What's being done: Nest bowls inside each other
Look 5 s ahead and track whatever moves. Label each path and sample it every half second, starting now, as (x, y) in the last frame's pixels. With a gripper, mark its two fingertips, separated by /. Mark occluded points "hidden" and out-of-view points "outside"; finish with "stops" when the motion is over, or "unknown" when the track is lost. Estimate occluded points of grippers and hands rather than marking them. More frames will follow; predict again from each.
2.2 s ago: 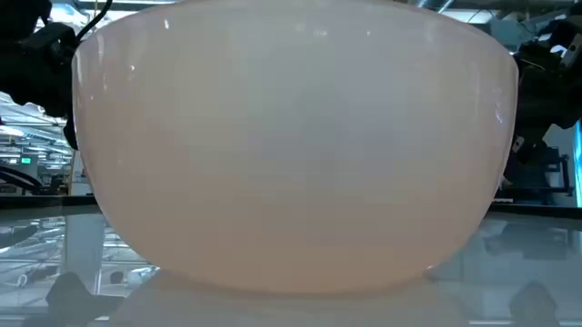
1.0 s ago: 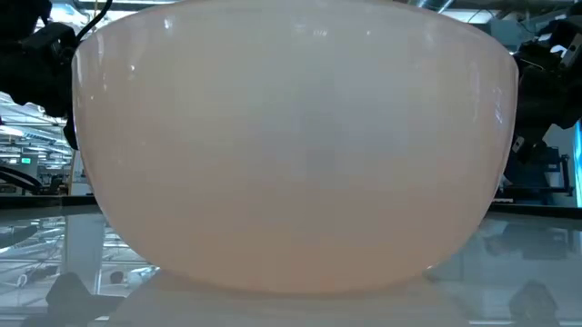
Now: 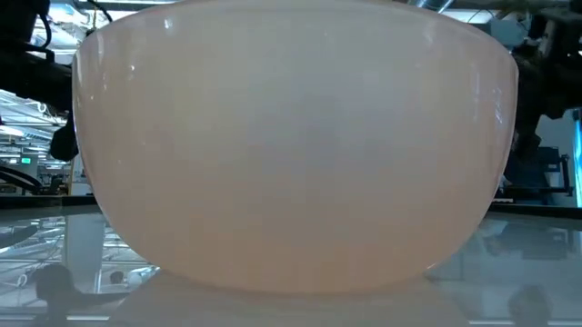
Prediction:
pale peach bowl: (296, 141) (296, 141) (296, 141) (296, 141) (296, 141) (296, 141) (296, 141) (296, 141) (296, 141) (329, 141) (329, 141)
left gripper: (135, 138)/(141, 107) (133, 140)/(144, 107) (131, 141)/(144, 107) (164, 92)/(178, 56) outside outside outside outside outside outside outside
right gripper: (450, 132)/(450, 107) (432, 102)/(432, 74) (383, 64)/(383, 37) (353, 45)/(353, 17) (346, 44)/(351, 16) (351, 52)/(370, 33) (361, 64)/(396, 57) (371, 75)/(422, 81) (391, 104)/(450, 123) (400, 118)/(426, 132) (400, 118)/(418, 132)

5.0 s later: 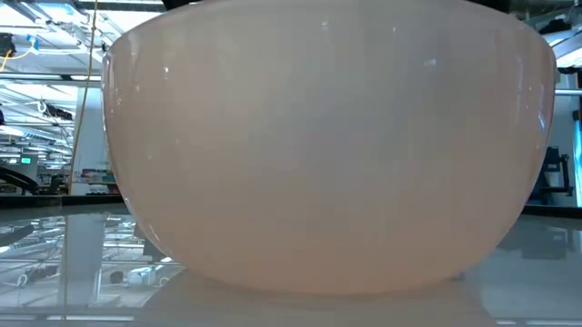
pale peach bowl: (329, 141) (291, 94) (253, 47) (215, 0) (291, 49) (318, 112) (320, 151) (322, 161) stops
large pink notched bowl: hidden hidden hidden (304, 173) (304, 173) (312, 172) (318, 172) stops
right gripper: (400, 118)/(418, 132) (339, 81)/(351, 97) (279, 44)/(284, 61) (218, 7)/(216, 26) (307, 54)/(311, 70) (332, 104)/(337, 117) (331, 137)/(344, 144) (330, 105)/(345, 112) (363, 118)/(376, 125) (394, 157)/(407, 159) (403, 165)/(414, 165)

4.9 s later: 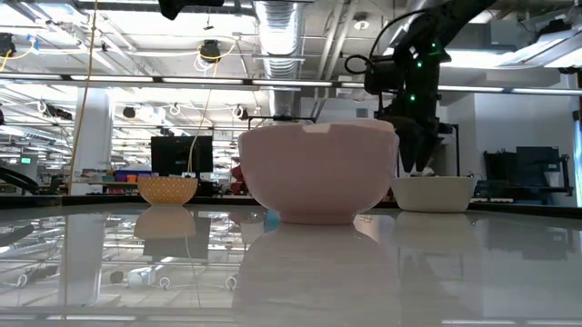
pale peach bowl: (322, 161) (322, 161) (322, 161) (313, 155) (289, 145) (282, 129) (294, 127) (306, 150) stops
large pink notched bowl: (318, 172) (318, 172) (318, 172) (306, 169) (278, 162) (281, 160) (295, 155) (305, 166) stops
off-white bowl: (433, 193) (395, 162) (358, 130) (342, 94) (329, 55) (322, 62) (309, 85) hidden hidden hidden hidden
left gripper: (224, 3)/(216, 0) (224, 4)/(216, 0) (224, 4)/(216, 0) (232, 9)/(223, 0) (245, 3)/(235, 0) (245, 5)/(235, 0) (245, 5)/(235, 0) (242, 11)/(234, 2) (226, 41)/(228, 19) (200, 100)/(206, 88) (175, 160)/(183, 154)
right gripper: (407, 173)/(419, 172) (383, 135)/(394, 139) (359, 97)/(369, 106) (338, 55)/(351, 67) (326, 14)/(343, 26) (318, 16)/(337, 29) (304, 52)/(328, 59) (304, 66)/(326, 55) (268, 30)/(263, 1) (303, 25)/(298, 5) (328, 23)/(324, 4)

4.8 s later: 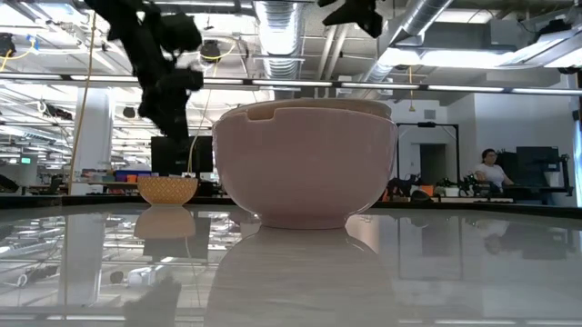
pale peach bowl: (306, 150) (306, 150) (306, 150) (306, 150) (306, 150) (306, 150) (306, 148) (306, 145) (306, 141) (305, 137) (305, 136)
orange patterned bowl: (167, 191) (167, 191) (165, 191) (178, 182) (206, 125) (235, 56) hidden hidden hidden hidden hidden
left gripper: (178, 150)/(186, 142) (170, 176)/(177, 172) (167, 185)/(170, 190) (182, 169)/(190, 169) (201, 108)/(213, 100) (220, 37)/(235, 20) (243, 56)/(261, 40) (267, 98)/(288, 86) (282, 122)/(304, 112) (287, 112)/(310, 102) (303, 89)/(319, 72)
right gripper: (322, 23)/(317, 4) (337, 23)/(333, 4) (340, 23)/(336, 5) (345, 26)/(340, 10) (349, 33)/(344, 17) (351, 40)/(347, 26) (363, 55)/(358, 42) (378, 70)/(372, 61) (387, 80)/(380, 72) (386, 80)/(380, 71) (384, 77)/(378, 67)

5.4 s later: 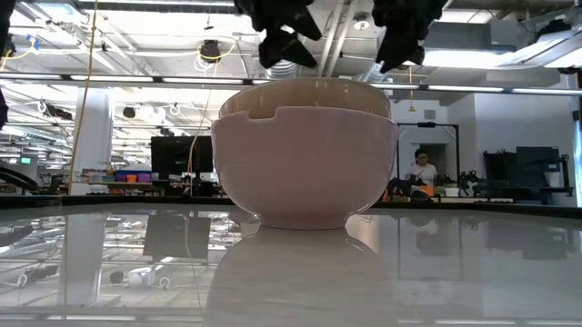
left gripper: (316, 66)/(320, 37) (260, 29)/(262, 8) (211, 9)/(206, 0) (175, 4)/(168, 0) (156, 13)/(148, 0) (156, 25)/(145, 0) (156, 25)/(145, 0) (157, 28)/(158, 1) (162, 26)/(160, 1) (166, 25)/(162, 0) (170, 23)/(164, 0)
right gripper: (380, 73)/(376, 62) (318, 80)/(321, 66) (282, 125)/(290, 116) (280, 159)/(291, 156) (285, 181)/(299, 179) (291, 193)/(301, 193) (291, 173)/(297, 173) (276, 42)/(289, 53) (279, 69)/(294, 78) (281, 96)/(299, 102) (284, 123)/(304, 127)

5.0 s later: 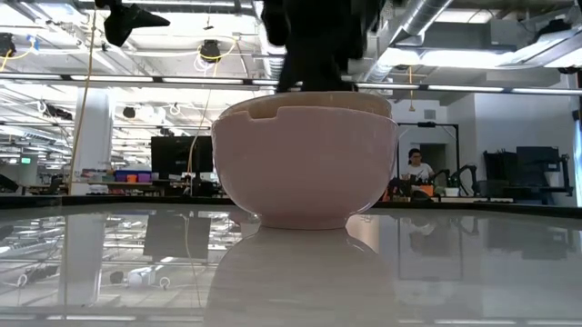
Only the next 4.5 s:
left gripper: (170, 23)/(164, 0) (149, 41)/(146, 18) (128, 60)/(129, 36) (106, 79)/(111, 55) (132, 116)/(136, 90) (145, 148)/(148, 122) (129, 182)/(133, 166) (113, 211)/(121, 206) stops
right gripper: (284, 123)/(304, 127) (333, 89)/(350, 85) (383, 55)/(397, 42) (433, 22)/(444, 0) (439, 74)/(446, 53) (450, 125)/(453, 106) (466, 170)/(467, 155) (473, 194)/(475, 182) stops

